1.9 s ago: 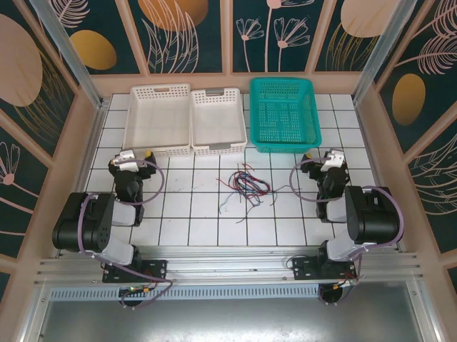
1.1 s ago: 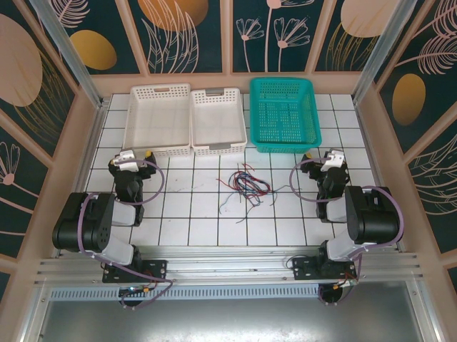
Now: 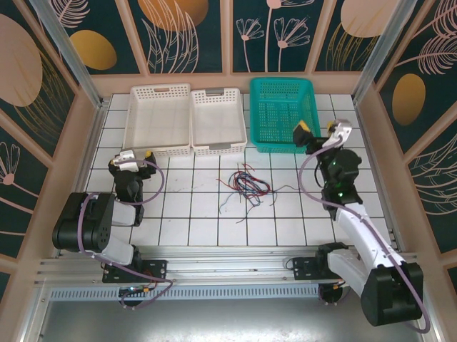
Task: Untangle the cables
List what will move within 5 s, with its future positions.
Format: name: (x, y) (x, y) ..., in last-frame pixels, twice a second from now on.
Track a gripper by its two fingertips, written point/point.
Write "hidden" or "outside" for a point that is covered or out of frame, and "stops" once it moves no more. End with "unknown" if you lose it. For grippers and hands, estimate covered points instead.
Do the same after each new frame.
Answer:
tangled red, blue and black cables: (248, 187) (248, 187) (248, 187) (248, 187) (248, 187) (248, 187) (248, 187) (248, 186) (246, 184) (236, 182) (227, 184)
robot's left gripper: (120, 157)/(146, 152) (120, 154)/(145, 149) (113, 145)/(136, 133) (126, 153)/(142, 138) (155, 169)/(175, 158) (176, 180)/(198, 174) (186, 182)/(208, 177) (189, 181)/(211, 176) (193, 183)/(214, 178) (198, 180)/(216, 179) (198, 165)/(219, 170)
robot's right gripper: (302, 122)/(328, 124) (297, 122)/(314, 130) (285, 129)/(303, 135) (262, 142)/(283, 144) (256, 154)/(274, 157) (259, 187)/(275, 188) (265, 190)/(277, 191) (267, 188)/(275, 189) (267, 185)/(267, 185) (260, 180)/(260, 180) (249, 181)/(249, 181)

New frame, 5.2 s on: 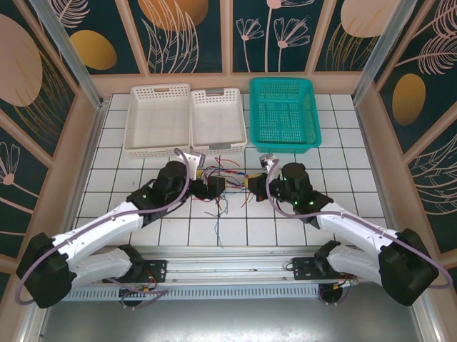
tangled red, blue and black cables: (224, 185) (221, 189) (219, 192) (217, 193) (212, 193) (210, 190) (210, 190) (211, 191) (212, 191) (216, 193) (219, 196)
robot's left gripper: (202, 172)/(223, 179) (202, 176)/(221, 182) (211, 183)/(223, 188) (219, 187)/(220, 187) (209, 186)/(210, 186) (203, 175)/(204, 175) (206, 180)/(207, 180) (207, 180)/(208, 180) (200, 181)/(210, 181) (208, 184)/(216, 186) (211, 189)/(212, 189)
robot's right gripper: (246, 179)/(246, 179) (241, 185)/(241, 185) (240, 183)/(240, 183) (240, 181)/(240, 181) (232, 179)/(241, 175) (219, 183)/(228, 184) (211, 175)/(219, 178) (209, 171)/(212, 172) (213, 171)/(214, 171) stops

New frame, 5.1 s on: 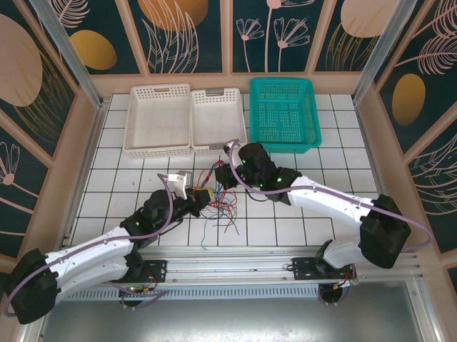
tangled red, blue and black cables: (219, 196) (219, 197) (221, 193) (220, 188) (220, 184) (221, 182) (230, 175) (233, 171) (235, 175) (237, 182) (238, 185)
robot's left gripper: (211, 189)/(211, 189) (210, 191)/(210, 191) (212, 186)/(213, 186) (208, 184)/(209, 184) (210, 181)/(211, 181) (208, 181)/(209, 181) (212, 176)/(213, 177) (217, 168)/(218, 168) (224, 168)/(225, 168) (226, 179)/(227, 180) (231, 185)/(232, 186)
robot's right gripper: (216, 171)/(216, 171) (227, 174)/(228, 173) (233, 170)/(240, 168) (233, 173)/(242, 171) (222, 183)/(228, 182) (234, 175)/(234, 175) (267, 156)/(267, 156) (272, 154)/(279, 155) (260, 169)/(267, 170) (259, 169)/(266, 169) (253, 173)/(259, 172)

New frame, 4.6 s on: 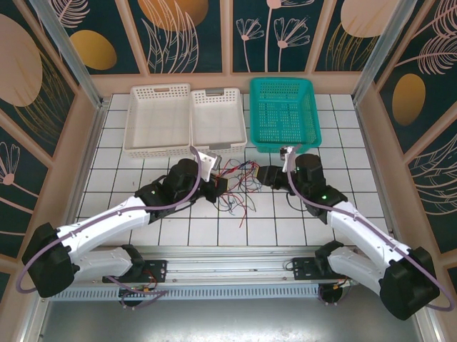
tangled red, blue and black cables: (237, 184) (238, 185) (240, 185) (241, 189) (240, 187) (239, 184) (239, 184) (241, 184) (243, 184) (249, 182) (261, 179)
robot's left gripper: (227, 180)/(228, 181) (231, 186)/(232, 187) (230, 187)/(231, 188) (229, 192)/(230, 192) (231, 181)/(232, 182) (233, 182)/(234, 182) (232, 182)/(233, 182) (234, 183)/(234, 184) (233, 184)/(234, 184) (237, 186)/(237, 186) (227, 193)/(235, 198)
robot's right gripper: (257, 170)/(264, 170) (256, 171)/(259, 170) (268, 163)/(268, 163) (269, 161)/(271, 161) (240, 182)/(246, 181) (241, 178)/(247, 178) (251, 170)/(256, 171) (251, 167)/(258, 169) (249, 167)/(255, 167) (250, 163)/(256, 163) (275, 153)/(276, 153)

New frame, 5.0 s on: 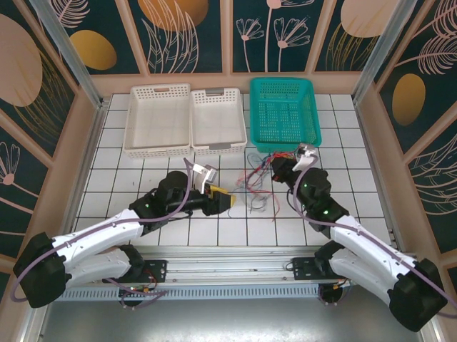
tangled red, blue and black cables: (261, 179) (262, 184) (268, 182) (266, 180) (263, 181) (260, 181) (255, 186) (250, 193) (246, 191) stops
robot's left gripper: (227, 193)/(235, 198) (229, 188)/(241, 197) (235, 189)/(242, 198) (240, 194)/(246, 203) (247, 194)/(255, 204) (249, 197)/(253, 201) (248, 198)/(248, 198) (244, 195)/(244, 195) (241, 189)/(241, 189) (241, 187)/(241, 187) (240, 185)/(240, 185)
robot's right gripper: (275, 153)/(275, 154) (270, 156)/(270, 156) (264, 158)/(265, 158) (262, 155)/(262, 155) (256, 157)/(256, 157) (255, 157)/(255, 157) (254, 162)/(255, 162) (251, 173)/(259, 172) (246, 192)/(254, 189) (244, 199)/(255, 195) (247, 200)/(248, 200)

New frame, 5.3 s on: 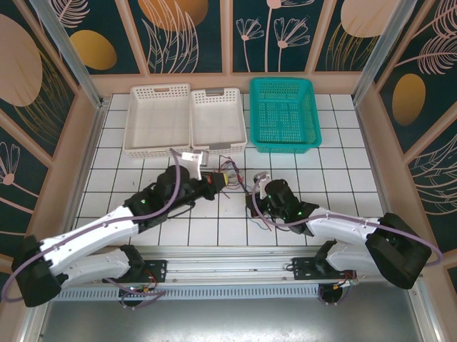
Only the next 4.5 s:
tangled red, blue and black cables: (242, 189) (231, 188) (221, 179) (217, 174) (228, 171) (240, 172) (234, 179) (229, 185) (230, 188) (229, 190)
robot's left gripper: (226, 175)/(226, 175) (198, 164)/(198, 164) (179, 158)/(179, 158) (163, 153)/(163, 153) (164, 151)/(164, 151) (180, 156)/(180, 156) (183, 165)/(183, 165) (195, 166)/(195, 166) (204, 169)/(204, 169) (204, 171)/(204, 171)
robot's right gripper: (247, 197)/(247, 197) (256, 184)/(256, 184) (262, 181)/(262, 181) (263, 172)/(263, 172) (287, 164)/(287, 164) (309, 168)/(309, 168) (294, 178)/(296, 180) (260, 180)/(271, 180) (230, 185)/(240, 181) (220, 185)/(228, 179)

